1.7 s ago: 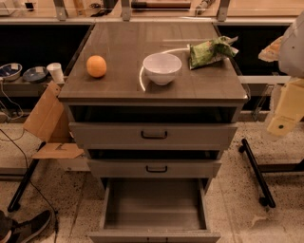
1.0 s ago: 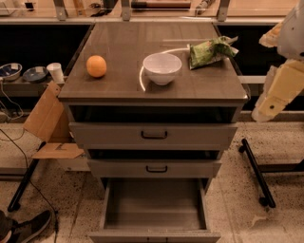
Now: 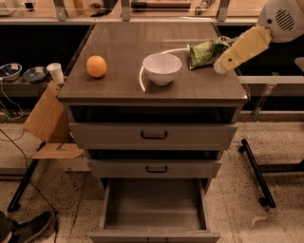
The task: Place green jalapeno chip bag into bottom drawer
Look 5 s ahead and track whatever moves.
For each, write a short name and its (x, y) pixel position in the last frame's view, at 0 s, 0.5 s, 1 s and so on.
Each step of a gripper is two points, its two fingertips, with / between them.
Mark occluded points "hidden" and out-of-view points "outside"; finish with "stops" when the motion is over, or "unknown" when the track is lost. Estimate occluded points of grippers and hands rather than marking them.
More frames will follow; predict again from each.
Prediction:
robot gripper: (218, 68)/(257, 23) (207, 65)/(250, 29) (201, 61)/(248, 34) (199, 55)/(248, 39) (194, 51)/(244, 41) (190, 45)/(241, 39) (190, 33)/(243, 34) (193, 28)/(248, 41) (190, 35)/(242, 47) (186, 42)/(236, 54) (181, 48)/(230, 57)

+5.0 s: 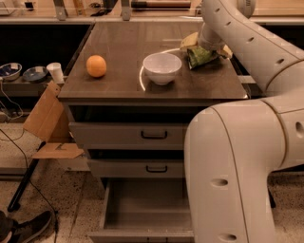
green jalapeno chip bag: (208, 52) (205, 50) (215, 48) (231, 46) (247, 44) (243, 56) (238, 68) (231, 77) (226, 80) (216, 90) (199, 116)
robot gripper: (181, 48)/(230, 57) (190, 51)/(215, 55) (204, 51)/(218, 52) (220, 51)/(230, 49) (237, 50)/(242, 47) (233, 63)/(238, 60) (228, 75)/(233, 72) (223, 87)/(228, 83) (219, 92)/(224, 88) (209, 102)/(215, 98) (194, 130)/(199, 126)

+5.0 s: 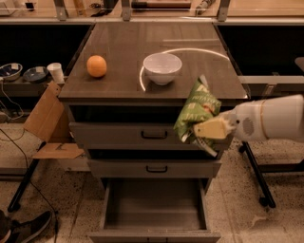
green jalapeno chip bag: (199, 116) (178, 155) (165, 173) (155, 182) (143, 191) (131, 200) (126, 204) (127, 205) (130, 206) (134, 209) (138, 212)
robot gripper: (194, 130)/(199, 126) (175, 170)/(179, 165) (162, 187)/(167, 183) (153, 194)/(158, 190) (140, 202)/(145, 198) (128, 210)/(132, 206) (123, 212)/(128, 208) (124, 211)/(129, 208) (127, 209)/(132, 207) (127, 209)/(136, 210) (128, 208)/(141, 214)

